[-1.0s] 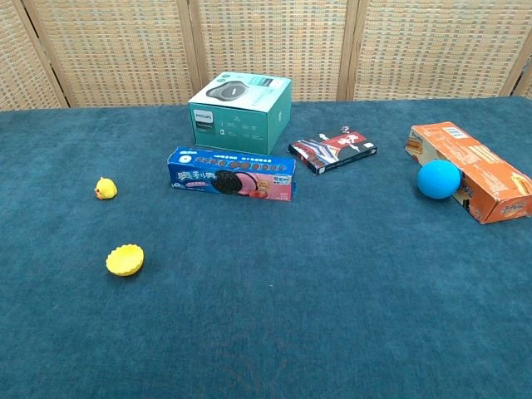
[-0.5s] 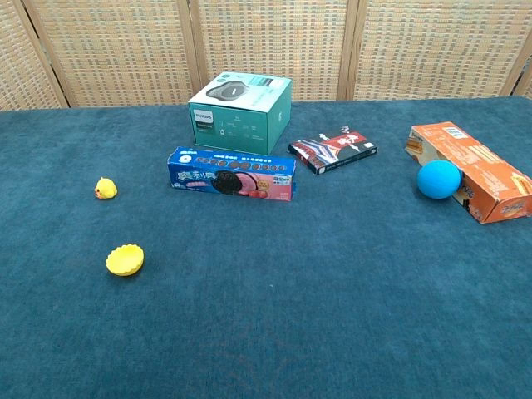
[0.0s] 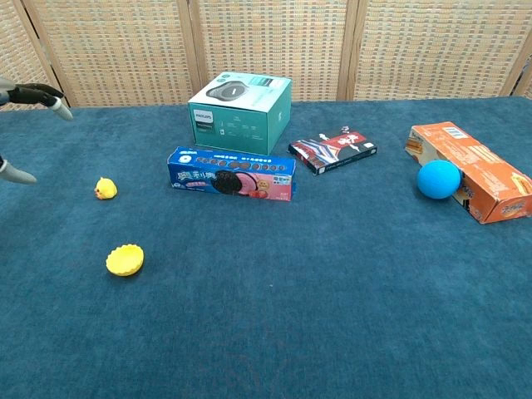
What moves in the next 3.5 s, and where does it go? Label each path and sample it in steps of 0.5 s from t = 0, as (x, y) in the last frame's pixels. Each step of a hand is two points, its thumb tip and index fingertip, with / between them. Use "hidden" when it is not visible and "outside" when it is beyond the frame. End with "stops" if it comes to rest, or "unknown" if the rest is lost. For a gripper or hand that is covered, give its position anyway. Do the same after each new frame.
small yellow toy chick: (106, 189) (106, 189) (105, 189) (105, 189) (102, 182) (95, 220) (115, 246) (123, 256)
robot hand: (35, 180)/(71, 118) (85, 192)/(103, 162) (100, 195)/(112, 175) (102, 198)/(110, 180) (97, 191)/(109, 171) (88, 232)/(106, 209) (107, 257)/(125, 235) (97, 254)/(144, 178)

